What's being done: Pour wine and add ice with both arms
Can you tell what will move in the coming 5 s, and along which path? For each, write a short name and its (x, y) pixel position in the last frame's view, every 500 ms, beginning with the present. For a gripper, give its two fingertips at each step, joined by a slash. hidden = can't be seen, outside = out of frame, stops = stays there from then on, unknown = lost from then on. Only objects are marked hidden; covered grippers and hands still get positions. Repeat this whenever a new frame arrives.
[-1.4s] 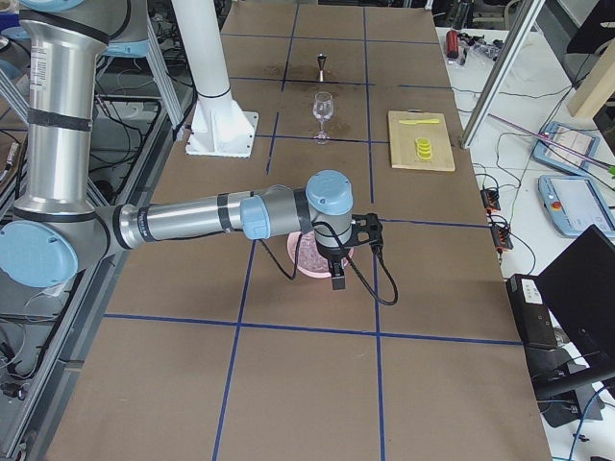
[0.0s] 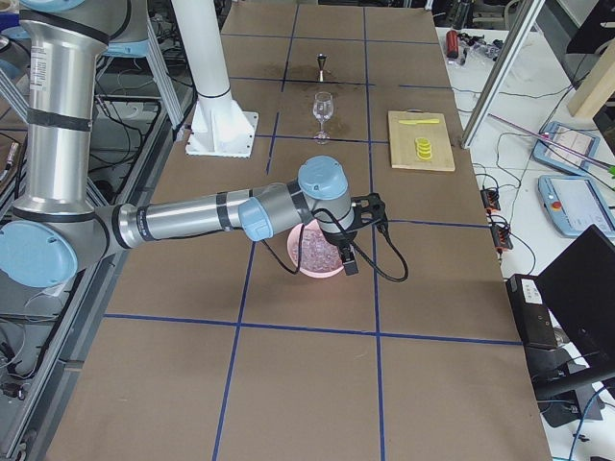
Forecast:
robot's left gripper: outside (355, 13)/(348, 19) (346, 32)/(340, 39) (336, 42)/(331, 51) (330, 48)/(326, 57) (327, 51)/(323, 60) (325, 58)/(321, 67) (325, 64)/(322, 71) (325, 67)/(322, 73) stops

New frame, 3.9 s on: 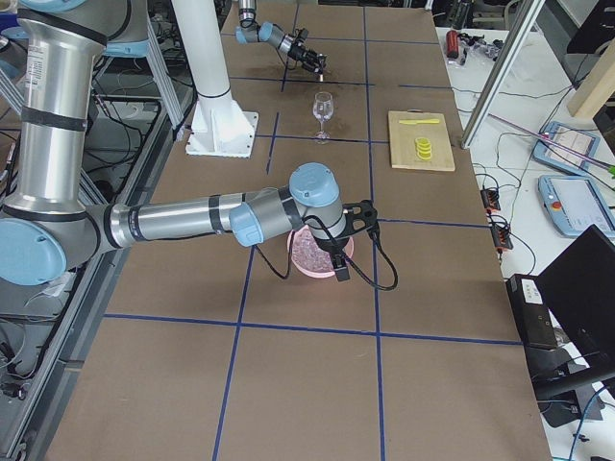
steel jigger: (321, 67) (321, 67) (321, 67) (321, 67) (321, 67) (321, 67) (321, 66) (322, 65) (321, 61) (319, 54) (319, 56)
robot's left gripper: (325, 67)/(322, 73) (324, 68)/(322, 74) (323, 70)/(321, 75) (323, 69)/(321, 74) (324, 68)/(322, 73) (324, 68)/(322, 73) (323, 69)/(323, 71) (324, 68)/(323, 70) (325, 63)/(323, 65) (323, 56)/(321, 58) (315, 60)/(312, 62)

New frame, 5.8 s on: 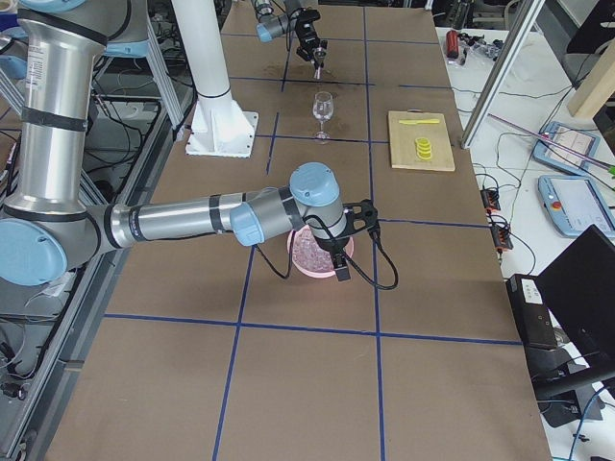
steel jigger: (319, 62) (320, 69) (321, 75) (322, 79) stops
robot's left gripper: (322, 68)/(318, 70) (324, 76)/(319, 78) (326, 83)/(321, 84) (325, 87)/(321, 88) (325, 87)/(320, 89) (325, 89)/(320, 91) (324, 90)/(320, 92) (322, 88)/(318, 90) stops

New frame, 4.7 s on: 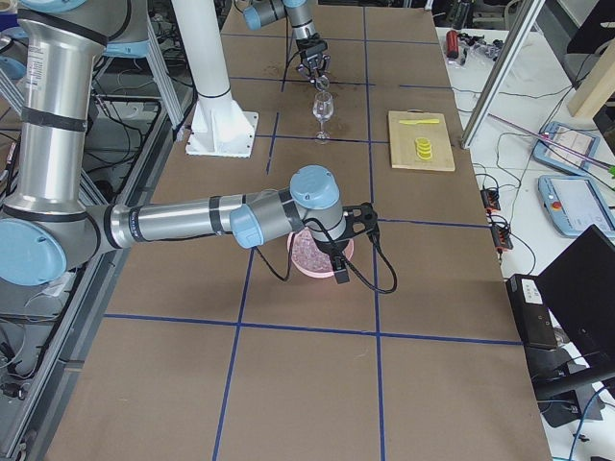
steel jigger: (320, 82) (319, 80) (319, 78) (321, 77) (322, 77) (323, 78) (324, 79) (324, 78) (331, 64) (337, 50) (340, 39)
robot's left gripper: (321, 86)/(317, 88) (320, 84)/(316, 86) (319, 81)/(315, 83) (320, 79)/(316, 81) (321, 79)/(316, 81) (322, 80)/(318, 82) (322, 78)/(318, 80) (322, 78)/(318, 80) (323, 75)/(318, 77) (332, 59)/(327, 62) (346, 42)/(342, 45)

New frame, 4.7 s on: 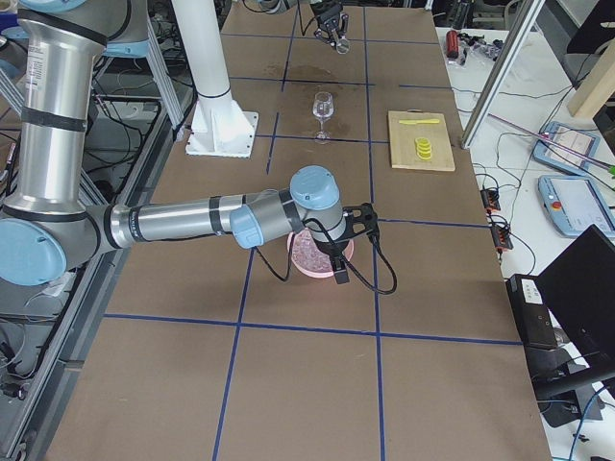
steel jigger: (340, 43) (340, 36) (339, 29) (338, 30) (335, 40) (332, 49) (329, 57) (327, 63) stops
robot's left gripper: (342, 49)/(337, 51) (344, 40)/(340, 43) (338, 34)/(334, 37) (345, 29)/(342, 32) (338, 42)/(336, 44) (333, 57)/(332, 59) (331, 63)/(330, 65) (329, 66)/(328, 68) stops

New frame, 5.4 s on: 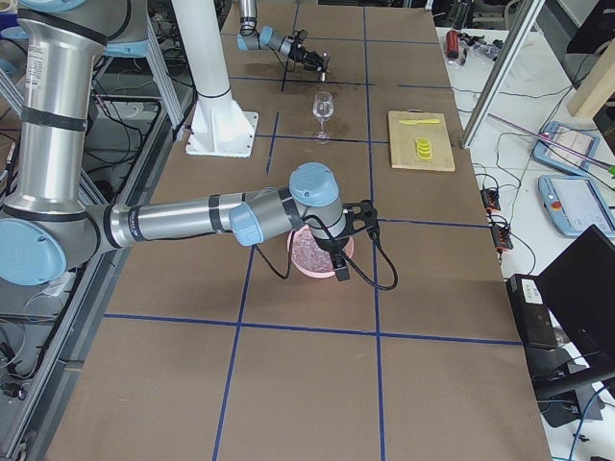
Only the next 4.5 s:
robot's left gripper: (326, 69)/(325, 71) (326, 69)/(325, 72) (326, 70)/(324, 72) (325, 69)/(324, 73) (326, 68)/(323, 73) (326, 61)/(321, 70) (327, 55)/(323, 64) (329, 45)/(323, 54) (334, 38)/(327, 48) (356, 24)/(348, 38)

